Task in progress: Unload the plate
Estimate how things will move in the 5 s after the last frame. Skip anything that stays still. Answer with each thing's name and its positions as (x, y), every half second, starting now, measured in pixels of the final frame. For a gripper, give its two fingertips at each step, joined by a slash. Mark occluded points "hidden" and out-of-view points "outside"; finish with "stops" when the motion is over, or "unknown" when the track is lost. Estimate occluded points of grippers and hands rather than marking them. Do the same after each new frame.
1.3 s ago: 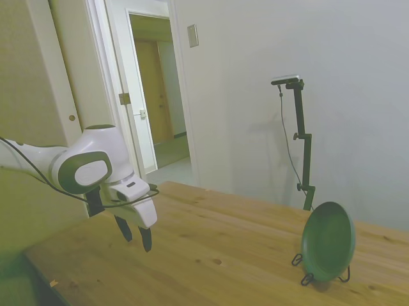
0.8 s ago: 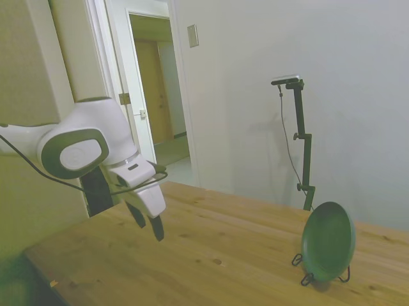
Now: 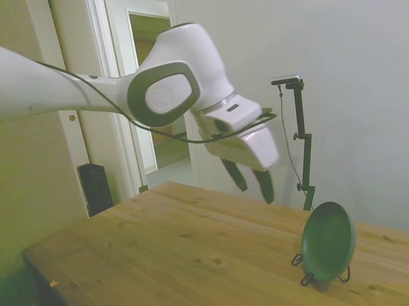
green plate: (328, 242) (328, 242) (328, 242) (328, 242) (328, 242) (328, 242) (329, 241) (330, 235) (313, 212) (231, 185) (224, 240)
gripper: (265, 199)/(242, 187) (365, 206)/(322, 202) (367, 219)/(329, 214) (368, 225)/(331, 221) (370, 230)/(334, 227) (367, 232)/(338, 229) (359, 233)/(346, 231) (354, 232)/(352, 231) (338, 202)/(338, 202) (256, 181)/(256, 181) (252, 243)/(252, 243)

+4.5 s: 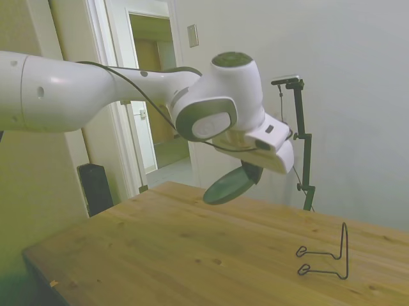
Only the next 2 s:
green plate: (231, 185) (224, 240) (230, 254) stops
gripper: (256, 181)/(256, 181) (252, 243)/(252, 243) (258, 258)/(258, 258) (261, 253)/(257, 250) (224, 206)/(209, 196)

